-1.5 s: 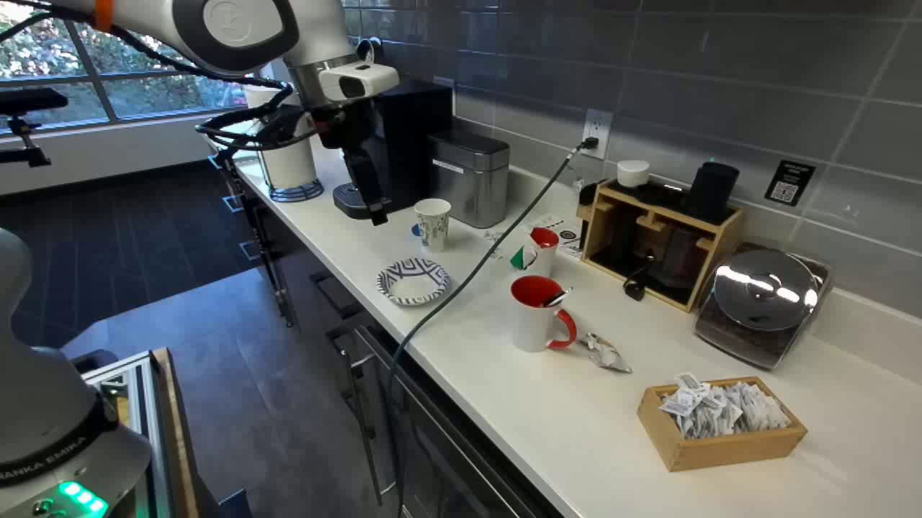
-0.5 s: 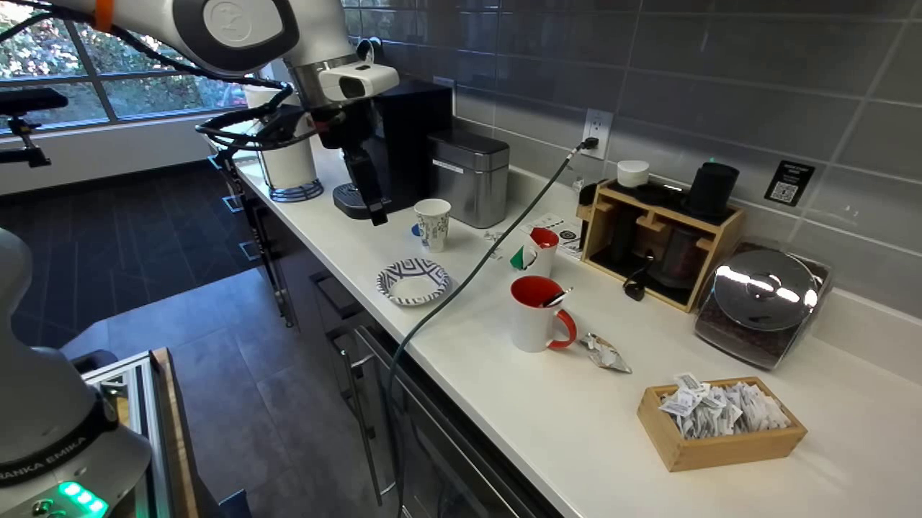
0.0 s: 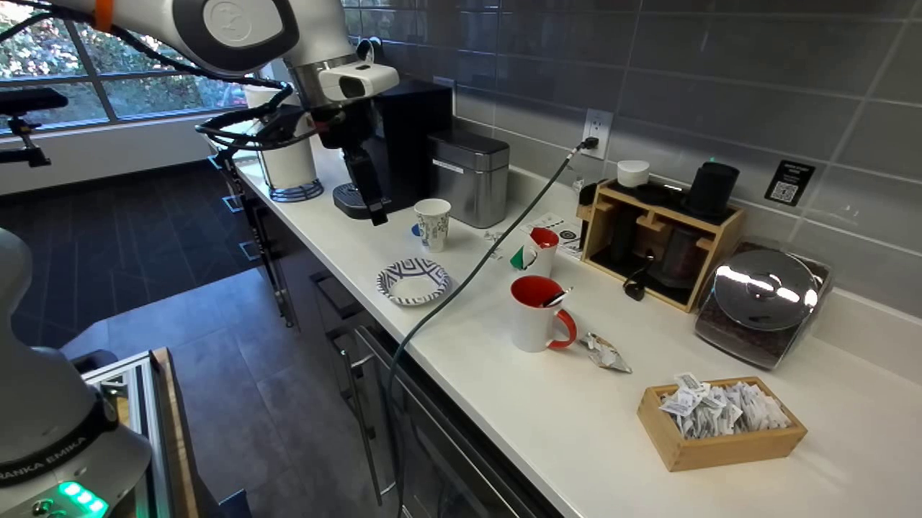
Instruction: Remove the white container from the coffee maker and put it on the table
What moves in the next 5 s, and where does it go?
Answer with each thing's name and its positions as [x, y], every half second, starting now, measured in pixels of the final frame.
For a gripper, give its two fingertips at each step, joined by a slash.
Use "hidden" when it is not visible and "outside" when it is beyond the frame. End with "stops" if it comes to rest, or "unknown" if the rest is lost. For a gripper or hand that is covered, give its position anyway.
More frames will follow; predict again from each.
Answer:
gripper: [382, 223]/[372, 205] [368, 181]/[353, 168] [326, 145]/[305, 137] [325, 133]/[301, 126] [323, 117]/[302, 114] [322, 104]/[303, 102] [325, 92]/[307, 87] [331, 90]/[314, 85] [341, 98]/[326, 94] [341, 102]/[329, 97] [343, 102]/[335, 98]

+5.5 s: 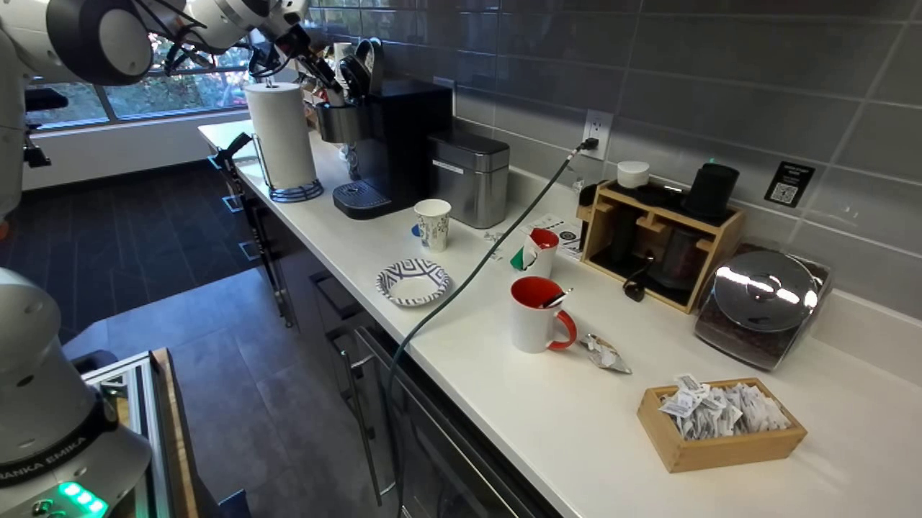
small white plastic container: [336, 96] [325, 82] [324, 86] [347, 127] [344, 182] [351, 202] [362, 208] [372, 214] [381, 214] [390, 214] [390, 214]
gripper: [341, 89]/[333, 86] [329, 76]/[321, 71] [329, 76]/[323, 70] [354, 120]/[350, 115] [348, 187]/[348, 178] [349, 188]/[349, 178] [364, 195]/[363, 186] [374, 210]/[371, 201] [383, 212]/[379, 203] [391, 211]/[386, 196] [384, 194]/[378, 177]

